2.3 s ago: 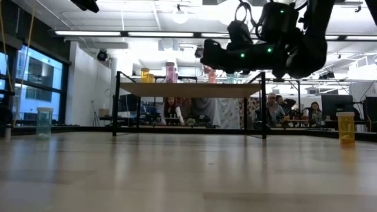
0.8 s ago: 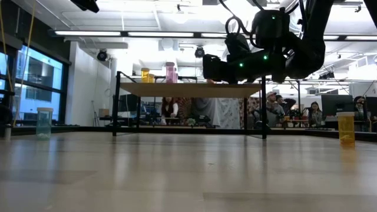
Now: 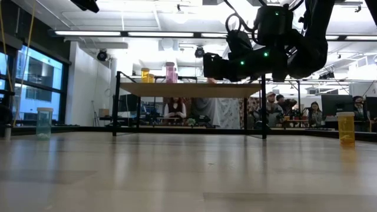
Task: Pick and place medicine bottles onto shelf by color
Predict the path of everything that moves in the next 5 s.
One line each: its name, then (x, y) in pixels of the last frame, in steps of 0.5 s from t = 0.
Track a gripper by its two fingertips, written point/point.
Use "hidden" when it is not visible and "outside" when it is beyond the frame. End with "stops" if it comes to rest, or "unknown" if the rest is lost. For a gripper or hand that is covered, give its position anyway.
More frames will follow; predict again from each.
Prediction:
robot's left gripper: (97, 12)/(88, 4) (97, 12)/(89, 4) (97, 12)/(88, 4) (97, 11)/(89, 4) (97, 11)/(89, 4) (97, 13)/(88, 2) (84, 21)/(75, 9) (51, 62)/(36, 53) (59, 92)/(52, 86) (59, 87)/(61, 79) (38, 105)/(43, 99)
robot's right gripper: (207, 73)/(214, 73) (207, 70)/(214, 71) (209, 71)/(220, 71) (210, 65)/(222, 65) (216, 43)/(228, 44) (236, 14)/(248, 18) outside/(273, 1) outside stops

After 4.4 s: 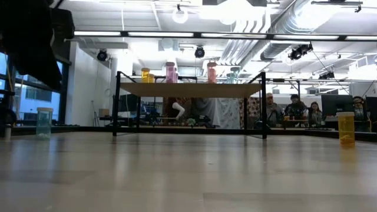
teal medicine bottle: (44, 124) (44, 124) (44, 124) (44, 124) (44, 124) (44, 124) (44, 124) (59, 101) (74, 77) (89, 52) (114, 20)
robot's left gripper: (61, 89)/(60, 81) (41, 101)/(46, 96) (27, 115)/(36, 114) (35, 122)/(48, 123) (48, 119)/(61, 121) (52, 119)/(59, 121) (53, 119)/(59, 120) (59, 111)/(64, 112) (80, 86)/(84, 87) (100, 51)/(103, 50) (123, 19)/(126, 15)

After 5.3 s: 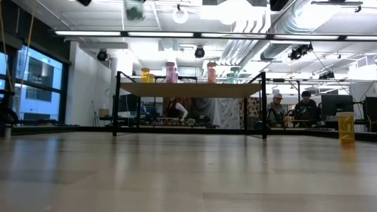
teal medicine bottle: (134, 4) hidden hidden (214, 1) (214, 3) (212, 5) (211, 9) (209, 12) (208, 15) (208, 17) (207, 20)
robot's left gripper: (144, 0)/outside outside outside outside outside outside (219, 1)/outside (219, 5)/outside (219, 6)/outside outside outside
robot's right gripper: outside outside outside outside/(210, 11) outside/(206, 17) (209, 1)/(205, 17) (209, 7)/(206, 16) (208, 12)/(205, 21) (207, 17)/(205, 26) (207, 22)/(206, 30) (205, 25)/(204, 33)

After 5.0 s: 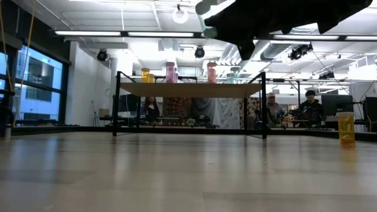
teal medicine bottle: (207, 20) (206, 24) (212, 27) (227, 26) (244, 35) (250, 51) (244, 61) (237, 68) (235, 70) (236, 72) (237, 73)
robot's left gripper: outside outside (154, 16)/(153, 6) (137, 18)/(135, 9) (136, 14)/(134, 6) (136, 15)/(134, 6) (136, 16)/(135, 11) stops
robot's right gripper: (205, 25)/(204, 33) (203, 31)/(205, 36) (205, 37)/(208, 40) (221, 28)/(224, 30) (245, 43)/(249, 45) (246, 57)/(249, 59) (237, 60)/(242, 62) (237, 74)/(242, 75) (235, 75)/(241, 76) (233, 78)/(239, 79) (232, 80)/(237, 81)

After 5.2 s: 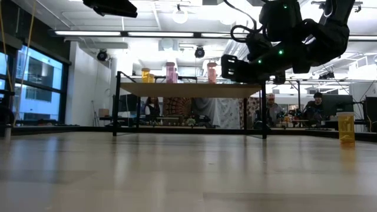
robot's left gripper: (137, 15)/(136, 12) (137, 15)/(136, 12) (137, 15)/(136, 12) (137, 15)/(136, 12) (137, 15)/(136, 12) (137, 15)/(136, 12) (137, 15)/(136, 12) (137, 15)/(136, 11) (137, 14)/(136, 10) (135, 19)/(134, 15) (131, 25)/(129, 19)
robot's right gripper: (232, 80)/(238, 81) (232, 80)/(240, 81) (232, 80)/(241, 80) (231, 80)/(241, 80) (233, 80)/(243, 80) (231, 79)/(241, 80) (230, 79)/(243, 80) (230, 74)/(243, 74) (232, 71)/(246, 71) (233, 58)/(247, 60) (249, 38)/(264, 43)

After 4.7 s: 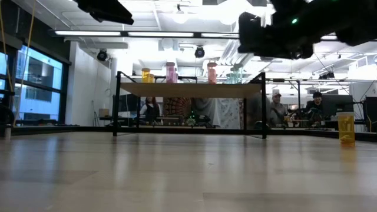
robot's right gripper: (237, 51)/(251, 54) (252, 31)/(266, 34) (264, 15)/(277, 17) (265, 4)/(278, 2) (247, 5)/(258, 2) (248, 11)/(256, 12) (252, 43)/(260, 46) (246, 61)/(255, 63) (244, 69)/(253, 71) (241, 72)/(251, 74) (242, 72)/(252, 74)

